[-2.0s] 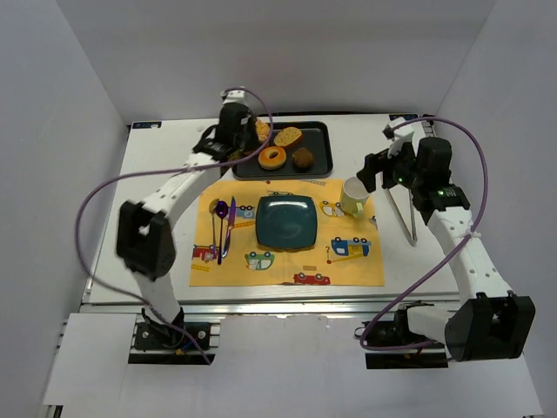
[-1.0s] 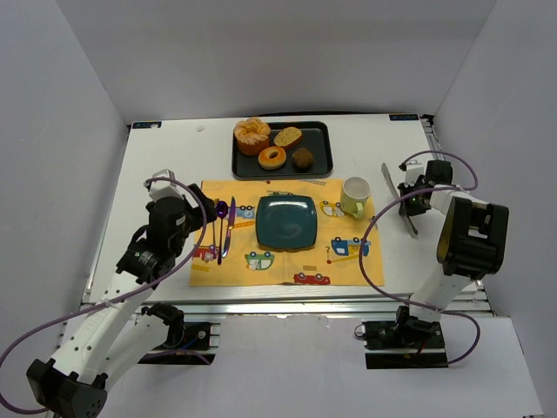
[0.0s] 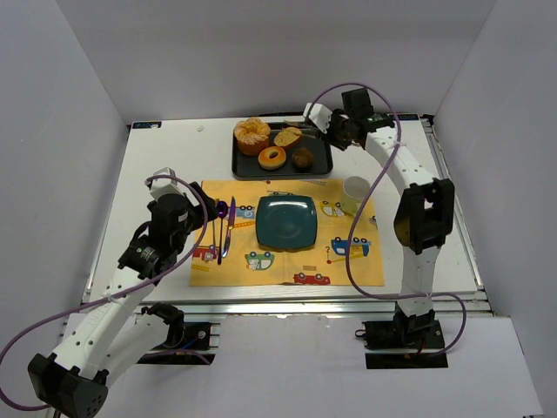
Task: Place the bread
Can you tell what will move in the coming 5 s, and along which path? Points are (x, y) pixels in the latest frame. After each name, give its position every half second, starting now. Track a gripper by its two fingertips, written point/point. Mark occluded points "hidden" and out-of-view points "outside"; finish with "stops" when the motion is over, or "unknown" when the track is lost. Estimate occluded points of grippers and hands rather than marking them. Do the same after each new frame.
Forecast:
metal tongs: (321, 134) (322, 137) (317, 141) (313, 142) (312, 143) (313, 143) (314, 143) (315, 143) (313, 144) (313, 143) (323, 140)
robot's right gripper: (331, 142)/(334, 134) (335, 141)/(337, 129) (327, 141)/(327, 130) (326, 144)/(324, 134) (327, 142)/(324, 132) (327, 142)/(325, 132) (330, 142)/(328, 132) (330, 142)/(328, 132) (327, 144)/(324, 135) (327, 141)/(326, 137) (337, 161)/(337, 155)

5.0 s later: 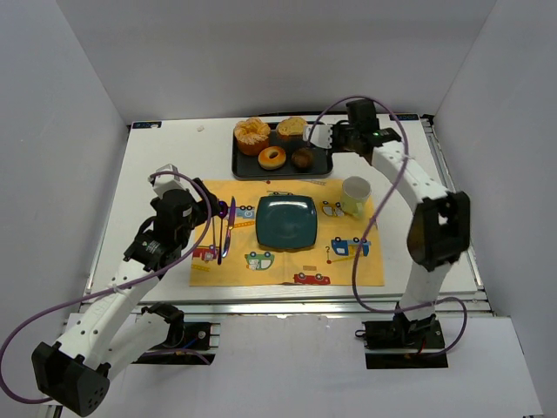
metal tongs: (324, 138) (310, 232) (313, 231) (312, 215) (300, 179) (300, 163) (297, 162) (296, 164) (296, 165) (296, 162) (305, 179)
bread slice: (292, 127) (273, 230) (278, 228) stops
orange bagel: (272, 158) (272, 158) (272, 158) (272, 158) (272, 158) (271, 157) (269, 157) (267, 158) (267, 158) (265, 157) (269, 173)
robot's right gripper: (335, 140)/(336, 135) (332, 229)/(331, 224) (336, 231)/(335, 223) (335, 223)/(333, 212) (308, 168)/(308, 160) (310, 162)/(309, 150) (309, 164)/(308, 152) (310, 165)/(309, 154) (310, 165)/(309, 154) (309, 162)/(309, 159) (331, 186)/(332, 182)

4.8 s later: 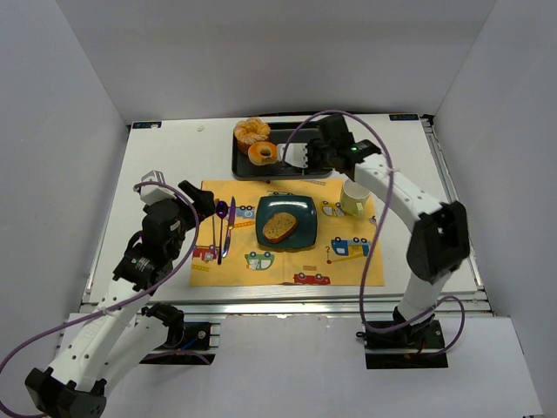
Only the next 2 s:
metal tongs: (300, 160) (311, 204) (317, 218) (332, 214) (405, 186)
orange bagel: (263, 153) (276, 199) (279, 210) stops
robot's left gripper: (187, 205)/(210, 192) (189, 204)/(212, 192) (190, 204)/(213, 192) (190, 204)/(213, 191) (212, 196)/(215, 195)
robot's right gripper: (312, 160)/(312, 156) (335, 204)/(335, 200) (337, 223)/(336, 212) (339, 209)/(339, 203) (415, 189)/(418, 189)

